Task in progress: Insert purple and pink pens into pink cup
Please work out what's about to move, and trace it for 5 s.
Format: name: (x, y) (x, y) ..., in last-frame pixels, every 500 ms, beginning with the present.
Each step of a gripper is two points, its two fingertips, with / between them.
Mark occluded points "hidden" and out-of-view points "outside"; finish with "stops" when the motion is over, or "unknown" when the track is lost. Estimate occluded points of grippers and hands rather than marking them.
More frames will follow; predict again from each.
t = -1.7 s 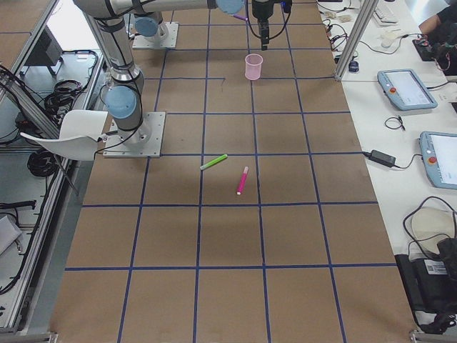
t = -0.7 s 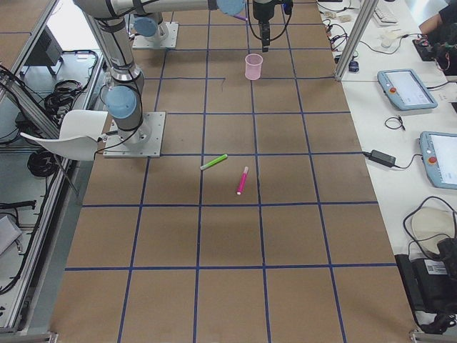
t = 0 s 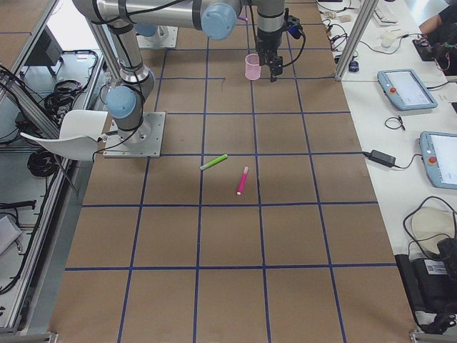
right gripper: (273, 81)/(271, 76) (264, 126)/(262, 120) (255, 170)/(252, 164) (248, 191)/(244, 186) (245, 190)/(239, 187) (244, 189)/(238, 187) (243, 187)/(238, 186) (242, 185)/(239, 184) (247, 170)/(243, 169) (251, 154)/(247, 153) (257, 125)/(254, 124)

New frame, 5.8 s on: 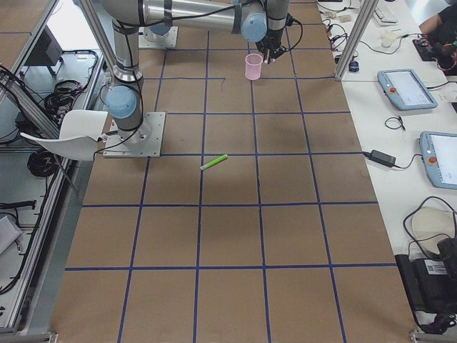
pink pen: (268, 55) (261, 56) (254, 56) (253, 59) (253, 63) (253, 67) stops
right gripper: (270, 60)/(267, 59) (263, 56)/(260, 56) (255, 53)/(252, 53) (259, 53)/(256, 52) (265, 54)/(263, 51) (272, 55)/(270, 50) (266, 55)/(265, 51) (262, 56)/(262, 52) stops
left gripper: outside outside outside outside outside outside (262, 41)/(264, 39) (261, 44)/(263, 42) (260, 49)/(261, 47) (260, 51)/(261, 48) (260, 47)/(262, 44)

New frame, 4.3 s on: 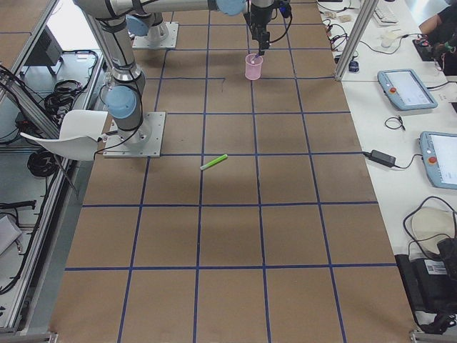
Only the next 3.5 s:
left gripper: (259, 52)/(261, 50) (260, 49)/(262, 46) (261, 41)/(263, 38) outside outside outside outside outside

